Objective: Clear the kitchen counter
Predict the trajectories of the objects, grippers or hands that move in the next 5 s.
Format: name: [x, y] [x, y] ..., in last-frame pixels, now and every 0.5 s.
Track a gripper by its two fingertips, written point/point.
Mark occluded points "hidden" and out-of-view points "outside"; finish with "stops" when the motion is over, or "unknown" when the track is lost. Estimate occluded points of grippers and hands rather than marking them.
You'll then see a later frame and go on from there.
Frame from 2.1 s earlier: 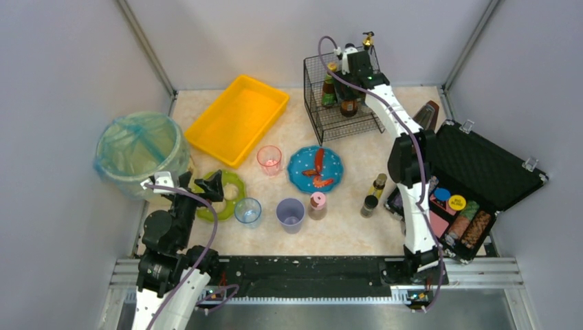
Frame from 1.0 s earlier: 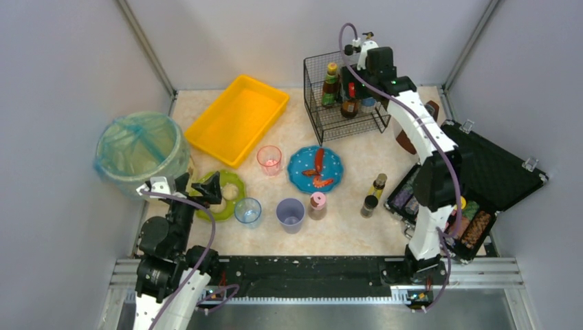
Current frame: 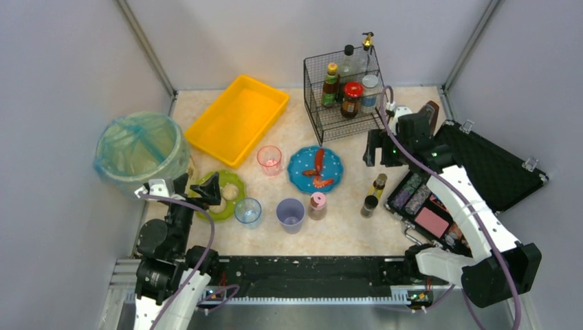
small yellow-label bottle: [377, 188] [377, 188] [376, 187] [371, 167] [357, 114] [341, 90] [334, 96] [334, 101] stops
robot's right gripper: [365, 157]/[390, 156] [366, 177]/[389, 175] [373, 180]/[381, 179] [371, 163]/[378, 162] [356, 104]/[364, 103] [337, 72]/[345, 70] [330, 89]/[336, 87] [326, 92]/[336, 89] [321, 96]/[340, 89] [336, 118]/[360, 110] [354, 163]/[379, 159]

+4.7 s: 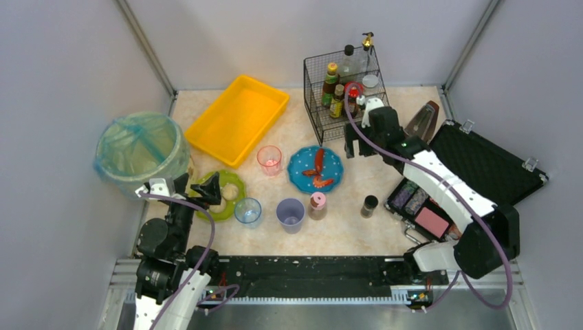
black-capped spice shaker: [369, 206] [369, 206] [368, 205] [365, 199] [360, 161] [364, 116] [370, 103] [370, 107] stops
robot's right gripper: [346, 147]/[370, 142] [356, 184]/[382, 181] [358, 201]/[381, 199] [364, 203]/[374, 202] [352, 159]/[363, 157] [362, 110]/[372, 110] [369, 102]/[379, 102] [367, 110]/[377, 110] [362, 110]/[379, 110] [357, 115]/[380, 114] [340, 165]/[359, 156]

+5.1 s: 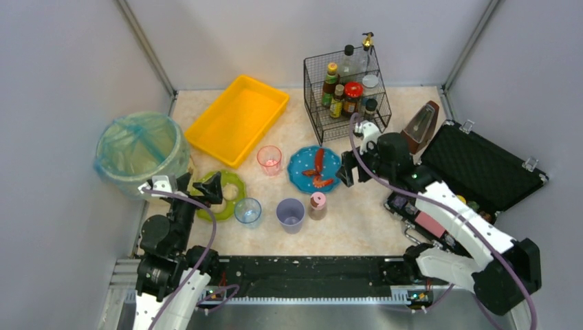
pink-lidded spice jar: [317, 206] [317, 206] [317, 206] [317, 206] [318, 197] [329, 163] [344, 123] [349, 108] [348, 114] stops
robot's right gripper: [336, 173]/[355, 163] [323, 203]/[338, 187] [311, 208]/[325, 190] [311, 207]/[323, 193] [315, 200]/[322, 191] [332, 142]/[343, 136] [344, 111]/[356, 108] [341, 108]/[353, 106] [341, 116]/[355, 113] [340, 119]/[359, 115] [333, 113]/[355, 107]

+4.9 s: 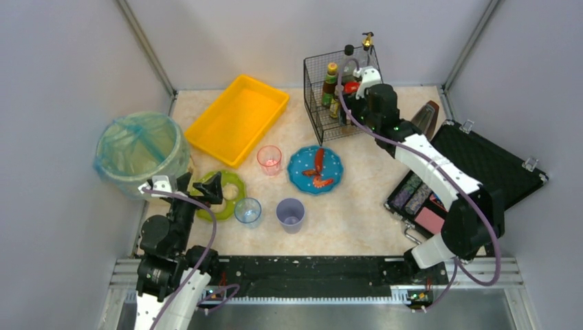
clear pink cup: [270, 160] [270, 160] [270, 160] [274, 160] [283, 163] [293, 163] [297, 159] [300, 155] [307, 158] [307, 152] [288, 119]
robot's left gripper: [190, 173]/[219, 172] [190, 173]/[218, 173] [190, 173]/[218, 173] [190, 173]/[218, 173] [192, 173]/[220, 172] [215, 162]/[239, 162] [261, 148]/[271, 142] [291, 147]/[295, 141] [304, 156]/[305, 149] [304, 153]/[305, 146] [279, 118]/[287, 111]
robot's right gripper: [337, 112]/[359, 106] [313, 148]/[332, 139] [286, 154]/[300, 147] [275, 158]/[285, 154] [288, 162]/[289, 162] [299, 153]/[300, 152] [303, 149]/[304, 149] [305, 143]/[306, 142] [312, 145]/[312, 144] [314, 144]/[314, 143] [316, 147]/[326, 141]

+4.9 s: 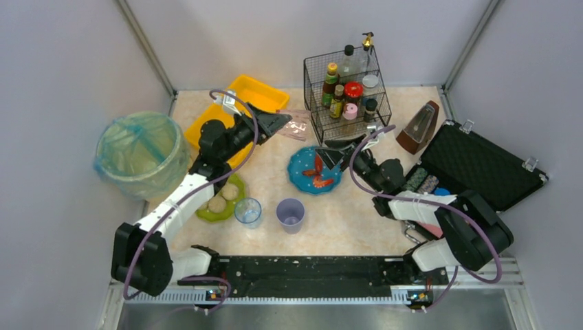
clear pink cup: [292, 124] [254, 87] [245, 90] [240, 92] stops
clear blue cup: [248, 212] [248, 212] [248, 212] [248, 212] [248, 212] [248, 212] [248, 212] [248, 212] [248, 212] [254, 210] [276, 190]
robot's left gripper: [283, 123]/[289, 116] [250, 91]/[269, 86] [233, 94]/[251, 89] [229, 95]/[246, 91] [228, 92]/[249, 89] [226, 84]/[249, 78] [225, 106]/[249, 98] [205, 142]/[231, 135] [184, 167]/[211, 157] [181, 166]/[209, 155] [204, 160]/[229, 153]
robot's right gripper: [316, 146]/[325, 140] [321, 154]/[337, 146] [333, 160]/[353, 152] [332, 164]/[352, 156] [332, 164]/[352, 156] [328, 162]/[348, 154] [302, 171]/[320, 157] [266, 185]/[279, 170] [252, 199]/[261, 188] [258, 199]/[259, 198] [286, 184]/[287, 184]

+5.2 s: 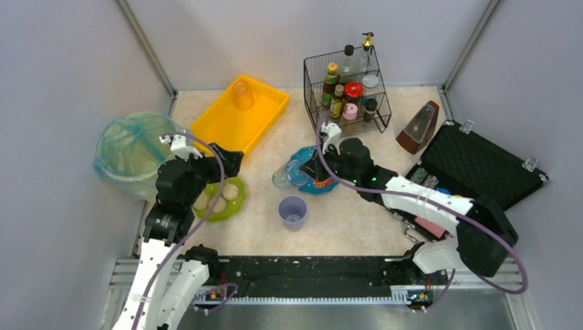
clear blue cup: [291, 176] [296, 168] [302, 160] [303, 155] [303, 153] hidden hidden hidden hidden hidden hidden
robot's left gripper: [219, 158]/[242, 152] [254, 152]/[265, 144] [283, 156]/[289, 147] [294, 156]/[298, 147] [294, 149]/[297, 142] [281, 133]/[291, 128] [253, 108]/[273, 104] [226, 82]/[246, 77] [222, 75]/[240, 72] [227, 78]/[244, 75] [226, 77]/[248, 74]
robot's right gripper: [299, 167]/[300, 167] [310, 159]/[310, 158] [318, 149]/[318, 148] [315, 148]/[316, 148] [314, 148]/[315, 147] [313, 158]/[328, 148] [328, 161]/[351, 151] [335, 163]/[361, 153] [334, 165]/[361, 155] [333, 166]/[359, 156] [330, 170]/[355, 158]

